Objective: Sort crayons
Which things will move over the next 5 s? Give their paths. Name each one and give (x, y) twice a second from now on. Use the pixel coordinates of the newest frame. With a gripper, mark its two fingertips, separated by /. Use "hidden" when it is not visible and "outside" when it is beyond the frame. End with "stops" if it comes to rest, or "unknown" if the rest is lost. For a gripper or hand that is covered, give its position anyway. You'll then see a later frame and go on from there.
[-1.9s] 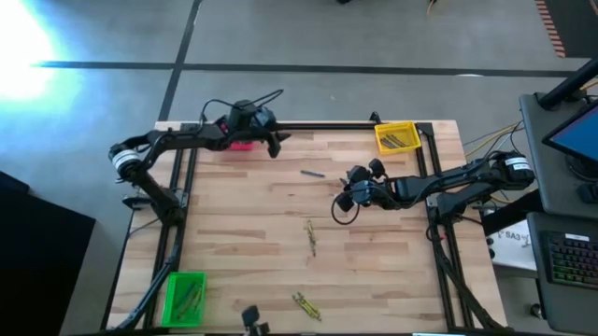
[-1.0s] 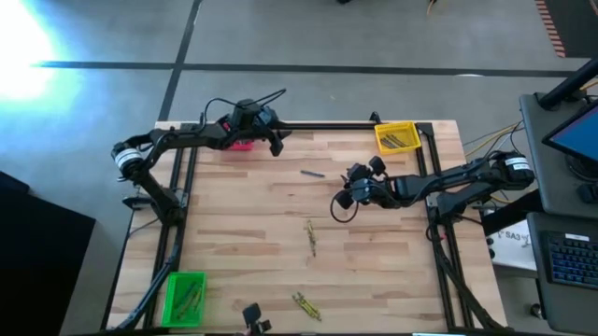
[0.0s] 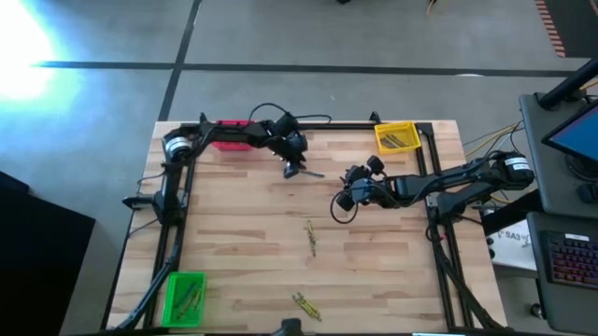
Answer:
blue crayon: (312, 174) (312, 174) (312, 174) (312, 173) (307, 169) (289, 152) (252, 122) (248, 121) (247, 136) (230, 191) hidden
robot's left gripper: (305, 161)/(306, 167) (305, 165)/(304, 171) (303, 167)/(302, 173) (305, 170)/(304, 173) (303, 171)/(303, 171) (282, 154)/(282, 154) (247, 128)/(247, 128) (243, 127)/(243, 128) (243, 140)/(243, 140) (224, 196)/(225, 196) (209, 231)/(209, 231)
robot's right gripper: (341, 177)/(346, 172) (341, 180)/(345, 174) (341, 180)/(345, 175) (339, 180)/(344, 175) (342, 181)/(345, 176) (348, 183)/(352, 178) (346, 182)/(350, 177) (345, 181)/(349, 176) (345, 176)/(348, 171) (331, 181)/(334, 174) (328, 204)/(329, 198)

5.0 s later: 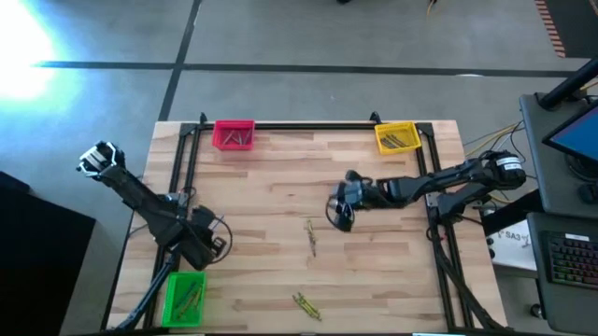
yellow-green crayon: (311, 232) (311, 232) (311, 232) (311, 232) (311, 232) hidden hidden hidden hidden (352, 196) hidden
robot's left gripper: (209, 231)/(209, 231) (207, 244)/(207, 244) (181, 287)/(181, 287) (177, 306)/(180, 309) (197, 267)/(206, 277) (257, 256)/(260, 267) (268, 232)/(272, 241) (267, 233)/(271, 241) (270, 212)/(275, 219) (288, 207)/(290, 214) (283, 199)/(286, 206)
robot's right gripper: (328, 204)/(329, 198) (333, 221)/(335, 214) (334, 221)/(336, 215) (334, 222)/(336, 215) (332, 225)/(334, 219) (313, 230)/(316, 224) (306, 226)/(310, 220) (318, 230)/(319, 228) (331, 215)/(331, 214) (338, 196)/(338, 196) (358, 165)/(358, 164)

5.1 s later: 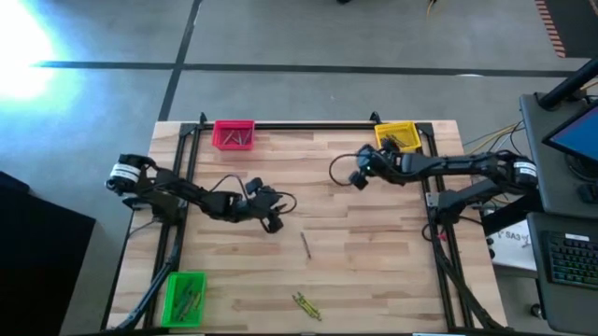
robot's right gripper: (362, 159)/(363, 158) (376, 138)/(377, 137) (366, 152)/(370, 149) (372, 149)/(375, 144) (370, 154)/(372, 151) (367, 148)/(368, 147) (379, 154)/(383, 152) (378, 160)/(383, 157) (379, 164)/(383, 161) (380, 166)/(380, 166) (370, 178)/(370, 177)

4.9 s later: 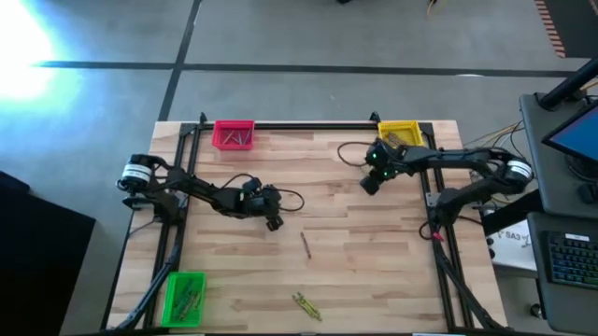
yellow-green crayon: hidden hidden hidden (322, 195) (321, 196) (320, 193) (315, 189) hidden hidden hidden (192, 289)
robot's left gripper: (275, 199)/(278, 205) (270, 189)/(273, 193) (308, 206)/(309, 211) (316, 191)/(316, 203) (321, 189)/(321, 197) (323, 188)/(323, 189) (312, 180)/(312, 180) (256, 204)/(256, 204) (226, 254)/(226, 254) (216, 231)/(216, 231) (196, 278)/(196, 278)
robot's right gripper: (372, 175)/(372, 175) (360, 194)/(360, 193) (330, 200)/(330, 200) (324, 195)/(324, 195) (323, 196)/(323, 196) (323, 195)/(323, 194) (331, 186)/(334, 180) (357, 180)/(362, 173) (351, 179)/(356, 173) (338, 195)/(340, 189) (337, 198)/(340, 192)

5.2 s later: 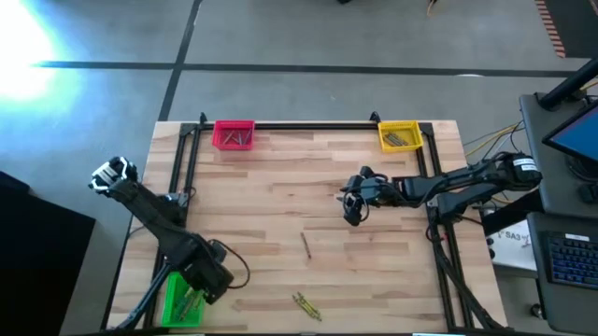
red crayon: (306, 245) (306, 245) (306, 245) (306, 245) (306, 245) (306, 245) (307, 241) hidden hidden (231, 134) (230, 135)
robot's left gripper: (197, 284)/(197, 284) (188, 294)/(190, 295) (187, 294)/(192, 302) (251, 239)/(252, 249) (298, 232)/(295, 238) (307, 247)/(303, 251) (304, 245)/(303, 246) (292, 229)/(292, 230) (277, 157)/(277, 157) (241, 127)/(241, 127) (230, 125)/(234, 128)
robot's right gripper: (337, 198)/(340, 191) (333, 195)/(337, 186) (332, 200)/(336, 192) (336, 225)/(339, 216) (345, 226)/(349, 218) (347, 226)/(350, 218) (348, 225)/(351, 218) (351, 218)/(356, 211) (345, 222)/(349, 215) stops

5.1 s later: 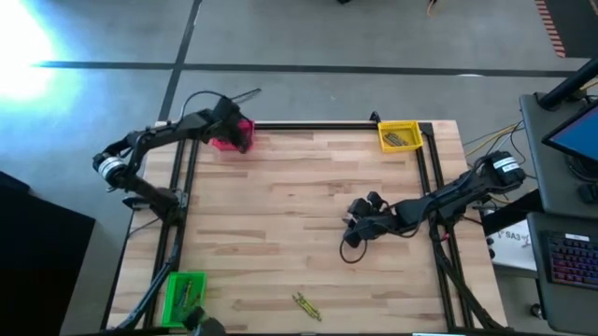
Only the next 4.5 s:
yellow crayon: (308, 304) (308, 304) hidden hidden hidden hidden (317, 302) (319, 283) (321, 259) (323, 235)
robot's left gripper: (235, 133)/(240, 136) (276, 189)/(278, 195) (278, 225)/(279, 231) (274, 242)/(274, 248) (271, 248)/(271, 254) (270, 247)/(270, 254) (272, 241)/(272, 247) (272, 237)/(272, 243) (271, 224)/(272, 230) (282, 189)/(285, 194)
robot's right gripper: (343, 219)/(347, 213) (332, 235)/(336, 229) (312, 272)/(317, 265) (304, 297)/(308, 288) (305, 303)/(310, 294) (309, 301)/(314, 292) (324, 282)/(326, 277) (323, 264)/(323, 264) (341, 235)/(341, 235) (360, 215)/(360, 214)

